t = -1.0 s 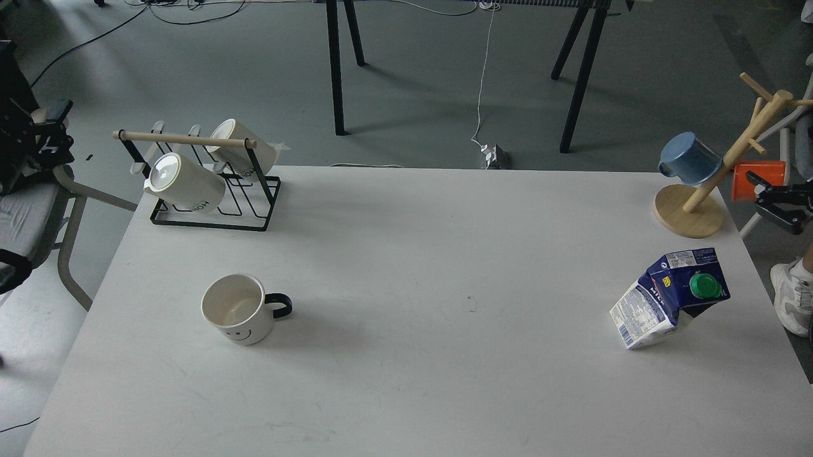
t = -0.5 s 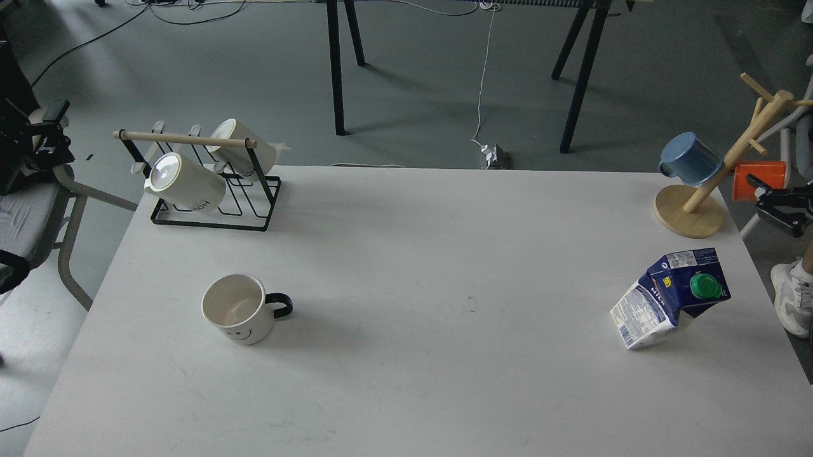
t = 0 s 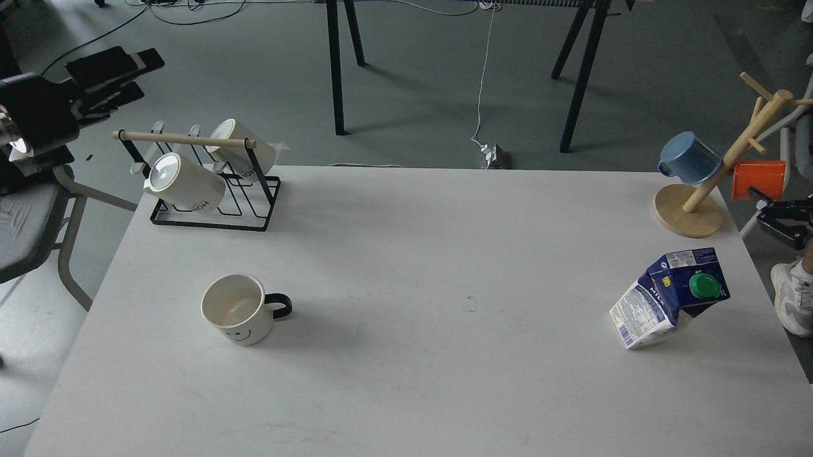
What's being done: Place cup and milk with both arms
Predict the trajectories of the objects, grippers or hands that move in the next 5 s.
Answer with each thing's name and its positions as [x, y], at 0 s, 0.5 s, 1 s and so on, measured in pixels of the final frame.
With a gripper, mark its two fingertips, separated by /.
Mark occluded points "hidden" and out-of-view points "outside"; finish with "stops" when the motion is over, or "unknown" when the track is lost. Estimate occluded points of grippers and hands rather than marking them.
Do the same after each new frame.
white smiley mug with black handle: [243, 310] [243, 310] [243, 310] [243, 310] [249, 301] [301, 267] [415, 281] [438, 311] [431, 324] stops
robot's left gripper: [161, 69]/[141, 98] [260, 254]/[226, 225] [246, 289]/[212, 262] [235, 303]/[209, 285] [231, 296]/[231, 296] [296, 227]/[296, 227] [399, 266]/[397, 264] [426, 293]/[422, 289] [423, 310]/[405, 293] [406, 220]/[379, 223] [235, 75]/[242, 119]
robot's right gripper: [806, 159]/[751, 196] [812, 172]/[757, 208] outside/[759, 208] outside/[760, 213] outside/[761, 216] outside/[765, 220] outside/[778, 223] outside/[780, 223] outside/[780, 227] outside [771, 354]/[726, 382]

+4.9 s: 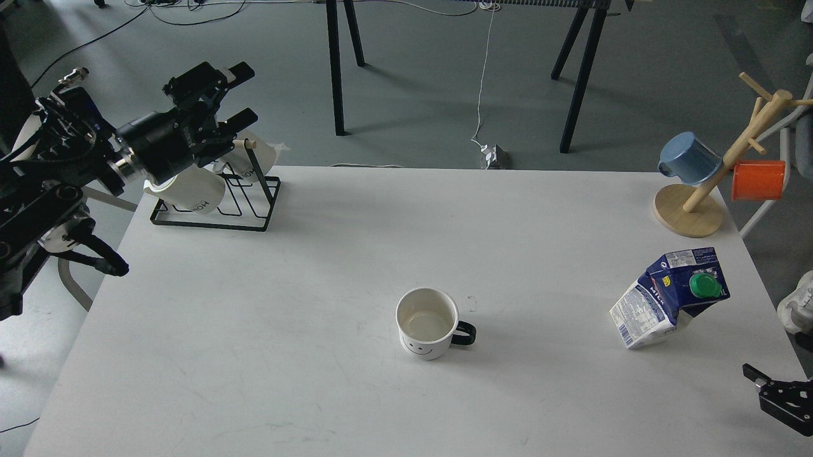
blue and white milk carton with green cap: [668, 297] [668, 297] [668, 297] [666, 296] [652, 293] [552, 263] [517, 286] [517, 302] stops
robot's left gripper: [248, 80]/[253, 122] [237, 87]/[245, 131] [239, 102]/[246, 145] [234, 108]/[241, 151] [227, 114]/[232, 157] [229, 118]/[235, 160] [226, 121]/[232, 163] [229, 122]/[235, 164] [231, 123]/[236, 165] [236, 125]/[241, 167] [228, 120]/[234, 163]
robot's right gripper: [796, 344]/[748, 372] [717, 353]/[676, 382] [700, 324]/[660, 354] [683, 303]/[644, 332] [654, 300]/[634, 314] [565, 254]/[549, 270] [513, 289]/[499, 306] [522, 299]/[497, 333] [540, 332]/[512, 373] [563, 348]/[534, 390] [797, 291]/[747, 324]

